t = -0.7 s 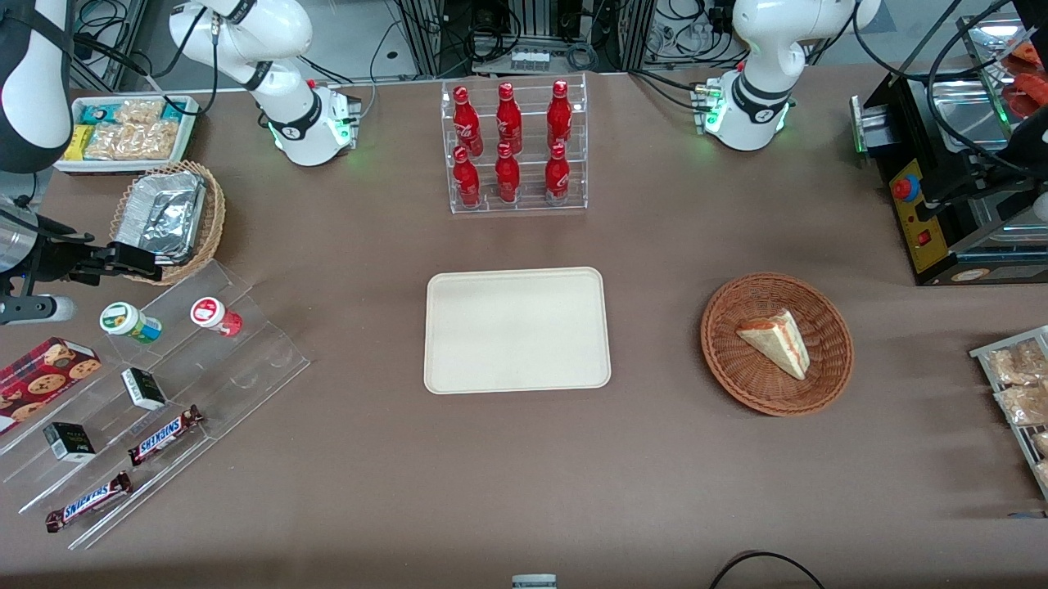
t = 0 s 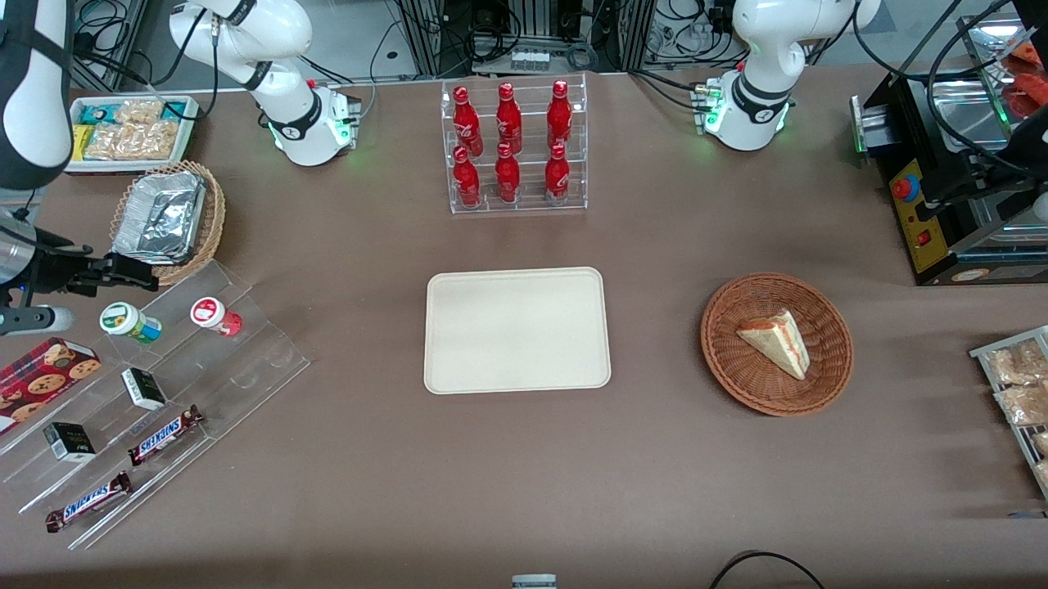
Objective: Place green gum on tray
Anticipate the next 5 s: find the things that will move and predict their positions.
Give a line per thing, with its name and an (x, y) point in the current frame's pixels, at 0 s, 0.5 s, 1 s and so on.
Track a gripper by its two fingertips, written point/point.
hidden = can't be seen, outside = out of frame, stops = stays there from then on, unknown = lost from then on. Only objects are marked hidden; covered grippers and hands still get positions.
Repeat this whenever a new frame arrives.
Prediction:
green gum bottle: (129, 322) (129, 322) (129, 322) (129, 322) (129, 322) (129, 322) (146, 316) (256, 313) hidden hidden (501, 337)
gripper: (97, 292)/(154, 287) (75, 322)/(125, 298) (78, 334)/(121, 301) (87, 336)/(128, 301) (97, 338)/(138, 304) (112, 332)/(137, 310) (112, 321)/(139, 300) (232, 319)/(261, 303) (366, 323)/(396, 316) (461, 336)/(490, 336) (488, 330)/(515, 331)

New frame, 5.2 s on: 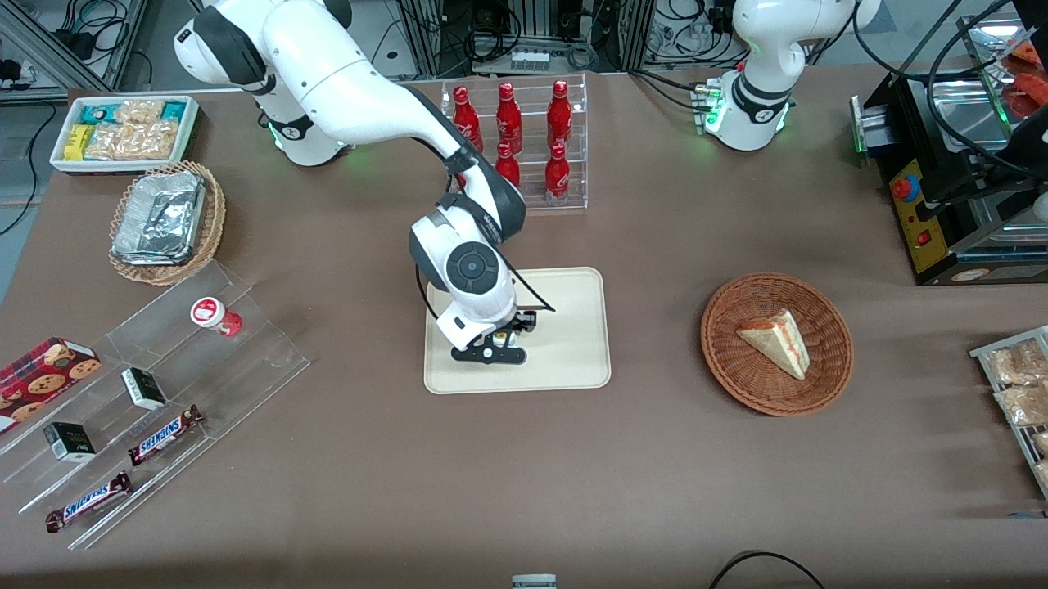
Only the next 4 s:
gripper: (490, 330)/(517, 332) (492, 333)/(518, 334) (486, 332)/(528, 334) (486, 333)/(529, 332) (465, 303)/(512, 297) (409, 284)/(461, 272) (325, 285)/(378, 277) (204, 299)/(258, 298) (133, 281)/(188, 280)

